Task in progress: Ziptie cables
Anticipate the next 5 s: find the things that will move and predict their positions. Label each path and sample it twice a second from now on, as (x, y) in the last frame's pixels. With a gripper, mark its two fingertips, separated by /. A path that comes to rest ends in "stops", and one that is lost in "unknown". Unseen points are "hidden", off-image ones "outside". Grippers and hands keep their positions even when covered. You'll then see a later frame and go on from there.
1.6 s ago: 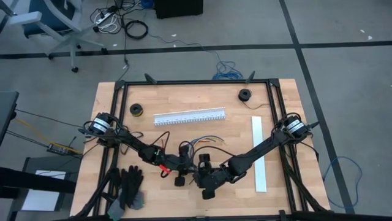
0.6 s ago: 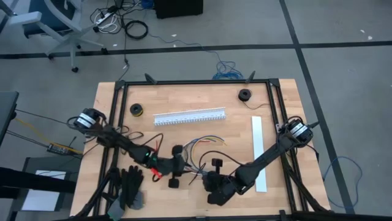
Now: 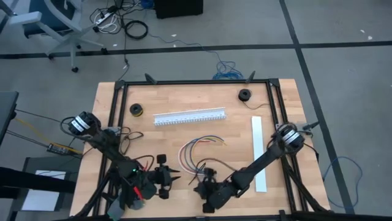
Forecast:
robot's left gripper: (180, 172)/(180, 176) (178, 174)/(179, 178) (178, 174)/(179, 178) (178, 174)/(179, 178) (178, 174)/(179, 178) (180, 176)/(180, 180) (186, 179)/(186, 182) (190, 176)/(190, 179) (191, 176)/(191, 177) (192, 177)/(192, 177) (192, 179)/(192, 179)
robot's right gripper: (194, 190)/(194, 190) (192, 187)/(192, 187) (190, 188)/(190, 185) (190, 183)/(190, 179) (191, 180)/(191, 180) (188, 178)/(188, 178) (186, 175)/(186, 175) (186, 175)/(186, 175) (185, 177)/(185, 177) stops

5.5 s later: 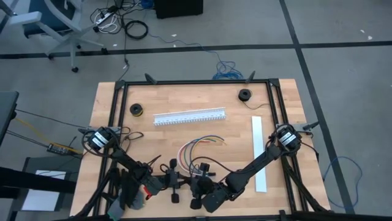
robot's right gripper: (184, 180)/(184, 180) (187, 177)/(187, 176) (199, 180)/(201, 176) (195, 177)/(196, 173) (190, 176)/(191, 173) (188, 179)/(189, 175) (189, 174)/(190, 171) (187, 174)/(188, 172) (189, 172)/(189, 172) stops

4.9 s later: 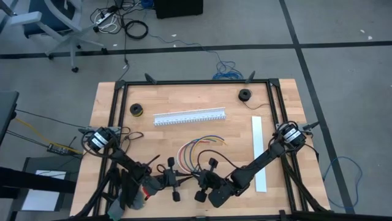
black zip tie: (196, 172) (196, 172) (197, 172) (198, 172) (199, 172) (201, 171) stops
robot's left gripper: (193, 176)/(193, 176) (190, 178)/(190, 178) (193, 176)/(193, 176) (194, 177)/(194, 177) (195, 177)/(195, 177) (197, 174)/(197, 174) (196, 173)/(196, 173) (197, 175)/(197, 175) (198, 176)/(198, 176) (198, 170)/(198, 172) (198, 166)/(199, 169)
robot's right gripper: (191, 174)/(191, 174) (193, 176)/(193, 176) (192, 177)/(192, 177) (192, 174)/(192, 174) (191, 175)/(191, 175) (190, 176)/(190, 176) (194, 171)/(194, 171) (212, 170)/(212, 170) (227, 171)/(227, 171) (228, 171)/(228, 171) (219, 168)/(219, 168)

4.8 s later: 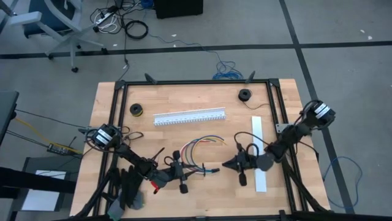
robot's left gripper: (198, 167)/(199, 169) (198, 166)/(199, 169) (200, 163)/(200, 165) (200, 162)/(201, 165) (200, 163)/(200, 165) (200, 164)/(201, 166) (196, 165)/(197, 167) (198, 162)/(199, 164) (201, 158)/(202, 160) (201, 156)/(202, 157) (200, 157)/(200, 157)
robot's right gripper: (222, 165)/(222, 165) (217, 168)/(217, 168) (214, 166)/(214, 164) (207, 173)/(206, 170) (201, 173)/(201, 171) (199, 168)/(199, 168) (198, 162)/(198, 162) (196, 154)/(196, 154) stops

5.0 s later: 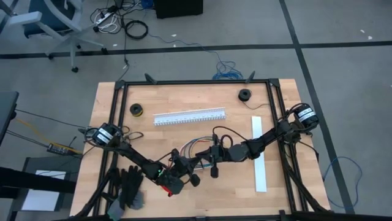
black zip tie: (202, 163) (201, 166) (201, 168) (200, 170) (201, 169) (202, 168) (203, 167) (204, 167) (206, 169) (207, 171) (208, 173)
robot's left gripper: (200, 157)/(200, 157) (200, 158)/(200, 158) (202, 167)/(202, 167) (202, 174)/(202, 174) (204, 171)/(204, 171) (206, 168)/(206, 168) (206, 166)/(206, 166) (206, 166)/(206, 166) (204, 170)/(204, 170) (209, 177)/(209, 177) (210, 175)/(210, 175)
robot's right gripper: (196, 155)/(196, 155) (197, 152)/(197, 151) (212, 156)/(212, 156) (207, 167)/(207, 166) (205, 172)/(204, 169) (203, 167)/(203, 166) (202, 163)/(202, 163) (204, 154)/(204, 154) (216, 159)/(216, 159) (214, 170)/(214, 169) (211, 171)/(209, 167)

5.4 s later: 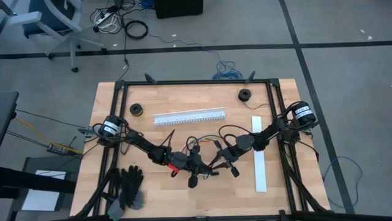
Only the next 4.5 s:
robot's right gripper: (211, 169)/(209, 166) (211, 169)/(209, 166) (210, 166)/(210, 166) (206, 159)/(206, 158) (206, 156)/(206, 156) (212, 152)/(212, 152) (215, 164)/(214, 162) (215, 166)/(213, 163) (213, 166)/(211, 164) (211, 162)/(211, 162)

